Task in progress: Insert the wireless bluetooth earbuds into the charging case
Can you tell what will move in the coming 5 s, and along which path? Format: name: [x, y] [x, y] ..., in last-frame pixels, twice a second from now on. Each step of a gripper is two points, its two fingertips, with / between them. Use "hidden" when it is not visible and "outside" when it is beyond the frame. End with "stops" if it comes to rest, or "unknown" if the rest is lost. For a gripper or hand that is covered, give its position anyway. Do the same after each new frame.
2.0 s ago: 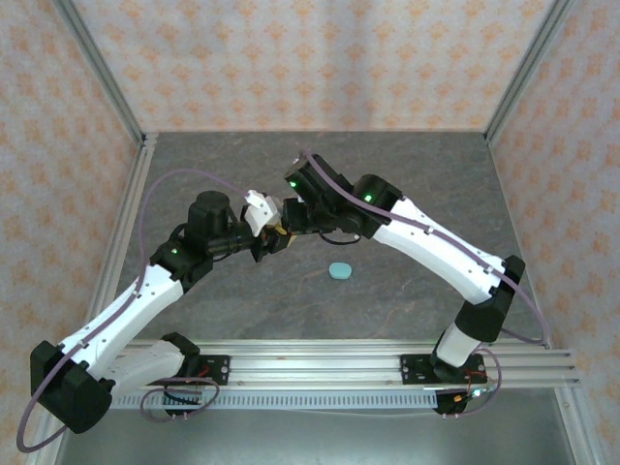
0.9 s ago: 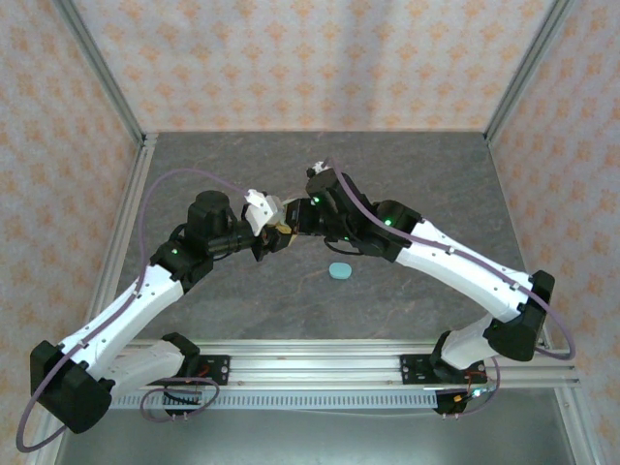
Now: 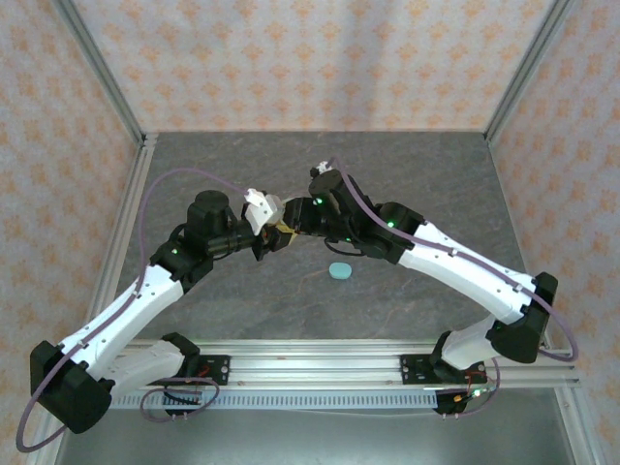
robot's right gripper: [287, 211]/[296, 212] [289, 213]/[297, 214] [288, 213]/[293, 213] [288, 213]/[293, 214] [287, 214]/[292, 215] [286, 210]/[298, 212] [312, 201]/[321, 202] [356, 201]/[365, 205] [359, 228]/[367, 232] [359, 237]/[367, 241] [357, 234]/[364, 238]

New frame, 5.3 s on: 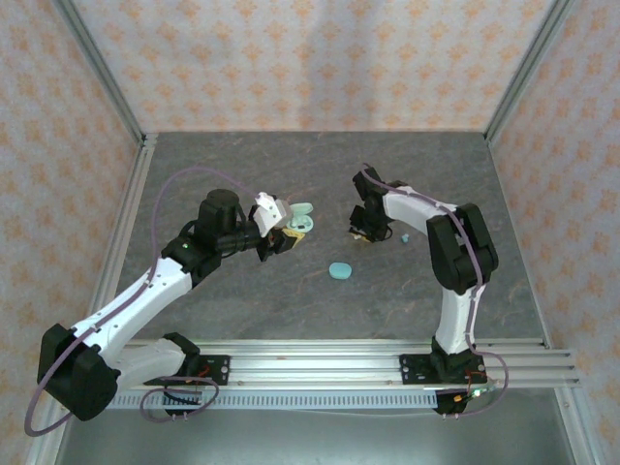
mint green earbud: [356, 236] [356, 236] hidden hidden hidden hidden hidden hidden hidden hidden [305, 220]
robot's right gripper: [356, 233]/[363, 237] [358, 234]/[363, 236] [362, 233]/[365, 234] [352, 202]/[353, 202] [327, 203]/[327, 203] [314, 210]/[315, 210] [312, 213]/[312, 213] [310, 217]/[310, 216] [305, 222]/[313, 216] [303, 225]/[312, 218] [310, 209]/[321, 204]

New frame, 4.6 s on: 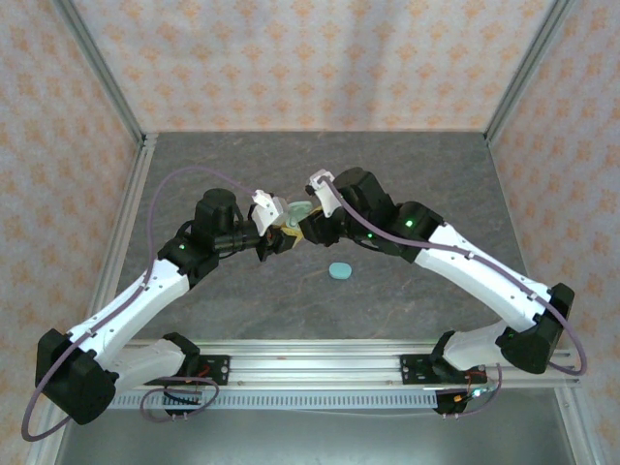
mint green charging case: [298, 217] [298, 216] [300, 212] [302, 214] [301, 209] [299, 203] [302, 201] [313, 206] [315, 215] [315, 224] [318, 225]
robot's left gripper: [297, 222]/[301, 232] [296, 221]/[301, 231] [298, 218]/[302, 227] [300, 216]/[304, 225] [301, 210]/[306, 220] [302, 205]/[306, 214] [297, 198]/[307, 215] [279, 200]/[296, 223] [265, 218]/[284, 236] [258, 221]/[279, 239] [252, 218]/[274, 235]
robot's right gripper: [302, 224]/[312, 216] [316, 198]/[327, 195] [299, 185]/[312, 188] [302, 194]/[313, 198] [304, 203]/[318, 208] [301, 198]/[306, 203] [300, 191]/[303, 197] [317, 192]/[321, 196] [318, 218]/[324, 221] [314, 217]/[323, 221] [322, 215]/[340, 221]

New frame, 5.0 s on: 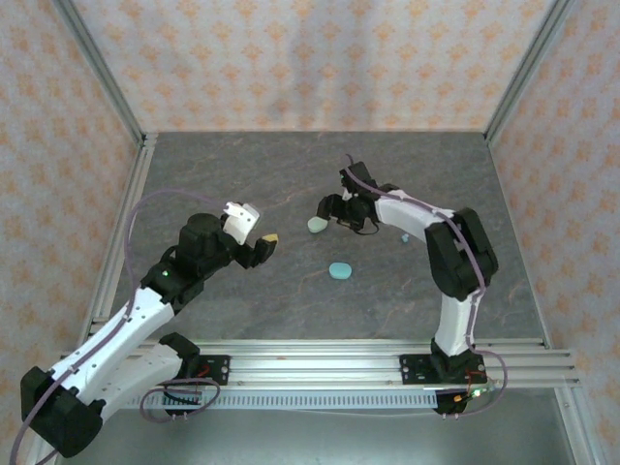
blue charging case: [340, 271] [340, 271] [340, 271] [340, 271] [340, 271] [340, 271] [331, 258] [327, 247] [324, 239] [323, 238] [322, 234]
robot's left gripper: [253, 218]/[274, 235] [252, 230]/[273, 245] [256, 233]/[276, 247] [255, 233]/[276, 248] [257, 235]/[277, 250] [259, 236]/[278, 251] [272, 237]/[288, 257] [289, 233]/[302, 257] [307, 224]/[318, 249] [318, 226]/[326, 247] [321, 232]/[325, 242]
robot's right gripper: [321, 215]/[340, 222] [340, 246]/[363, 251] [339, 275]/[371, 278] [323, 264]/[354, 267] [329, 265]/[356, 269] [335, 273]/[355, 275] [331, 268]/[349, 269] [320, 238]/[339, 238] [314, 244]/[333, 245] stops

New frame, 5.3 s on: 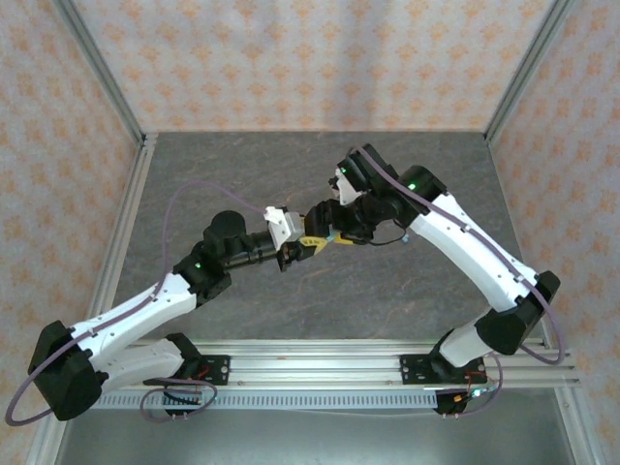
blue charging case: [321, 231] [314, 226] [309, 220] [305, 214] [307, 211] stops
robot's left gripper: [320, 227]/[324, 237] [310, 221]/[315, 230] [300, 209]/[306, 217] [300, 204]/[306, 212] [290, 202]/[306, 222] [305, 207]/[314, 225] [311, 206]/[317, 220] [310, 204]/[317, 219] [310, 202]/[317, 218] [311, 205]/[315, 213] [311, 207]/[315, 215]
robot's right gripper: [309, 233]/[334, 238] [325, 206]/[346, 218] [317, 196]/[330, 214] [298, 200]/[304, 211] [305, 203]/[308, 209] [312, 200]/[315, 205] [312, 199]/[314, 204] [311, 198]/[314, 203] [311, 198]/[313, 203] [310, 197]/[313, 202] [311, 197]/[318, 210]

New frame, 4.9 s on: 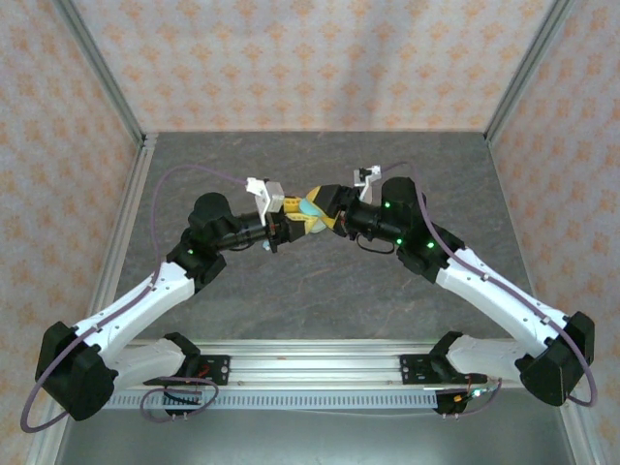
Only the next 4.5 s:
blue charging case: [311, 208] [307, 209] [305, 214] [304, 215] [304, 216] [304, 215] [303, 217] [302, 217] [299, 219] [297, 220]
robot's left gripper: [311, 207]/[315, 215] [305, 210]/[308, 219] [303, 216]/[306, 224] [302, 218]/[306, 226] [302, 218]/[306, 226] [302, 218]/[306, 227] [302, 220]/[306, 228] [301, 221]/[305, 229] [300, 227]/[303, 235] [297, 225]/[300, 234]
robot's right gripper: [309, 197]/[315, 207] [333, 197]/[344, 201] [311, 221]/[326, 217] [309, 221]/[324, 216] [313, 228]/[329, 220] [312, 226]/[330, 218] [314, 220]/[331, 213] [318, 210]/[336, 205] [319, 204]/[338, 201] [334, 198]/[353, 199]

